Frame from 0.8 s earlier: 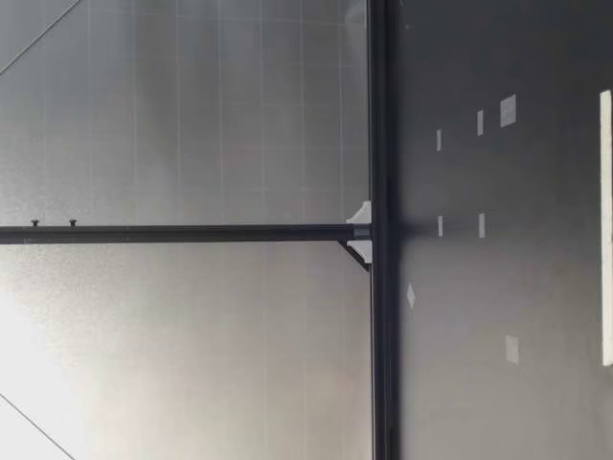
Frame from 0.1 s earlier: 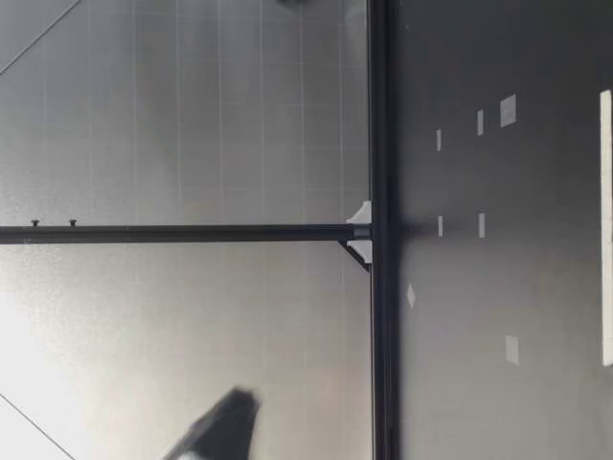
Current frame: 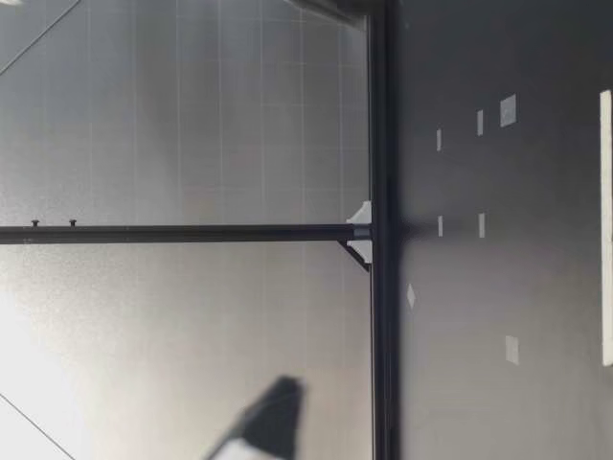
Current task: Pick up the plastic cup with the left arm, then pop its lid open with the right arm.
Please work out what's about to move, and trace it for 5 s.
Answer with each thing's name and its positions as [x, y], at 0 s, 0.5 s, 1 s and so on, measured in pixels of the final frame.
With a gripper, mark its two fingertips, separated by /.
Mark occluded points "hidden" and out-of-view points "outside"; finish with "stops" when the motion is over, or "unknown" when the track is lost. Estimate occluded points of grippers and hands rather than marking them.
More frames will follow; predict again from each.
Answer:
clear plastic cup: hidden hidden hidden hidden hidden hidden hidden [537, 137] [428, 155] [320, 172] [321, 181]
clear plastic lid: hidden hidden hidden hidden hidden hidden hidden [522, 109] [404, 136] [286, 163] [269, 334]
right gripper: [294, 382]/[285, 379] [560, 303]/[533, 291] outside outside outside outside outside [565, 133]/[541, 143] [456, 141]/[449, 149] [346, 149]/[356, 156] [350, 156]/[360, 161]
left gripper: [370, 8]/[356, 23] [569, 71]/[553, 90] outside outside outside outside outside [536, 37]/[500, 45] [431, 82]/[348, 72] [327, 126]/[195, 100] [154, 104]/[117, 92]

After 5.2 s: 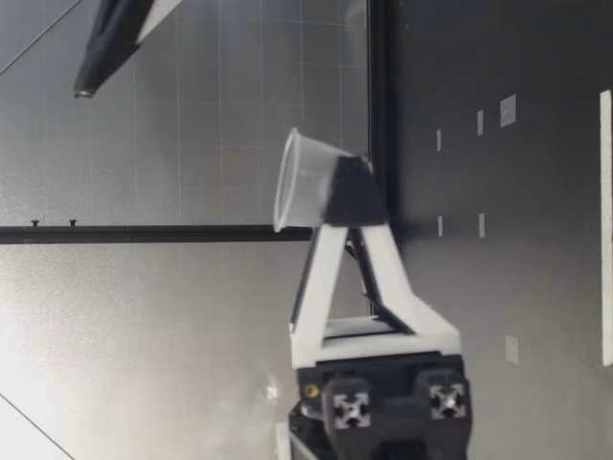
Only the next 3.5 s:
clear plastic lid: [262, 402] [275, 362] [276, 364] [277, 364] stops
right gripper: [351, 158]/[362, 163] [338, 163]/[351, 167] [340, 165]/[352, 170] [341, 166]/[353, 172] [341, 166]/[353, 172] [341, 166]/[353, 172] [342, 167]/[355, 172] [346, 170]/[358, 175]
left gripper: [84, 95]/[86, 89] [128, 66]/[82, 23] [150, 37]/[140, 35] [157, 37]/[146, 35] [156, 37]/[146, 35] [157, 37]/[147, 35] stops

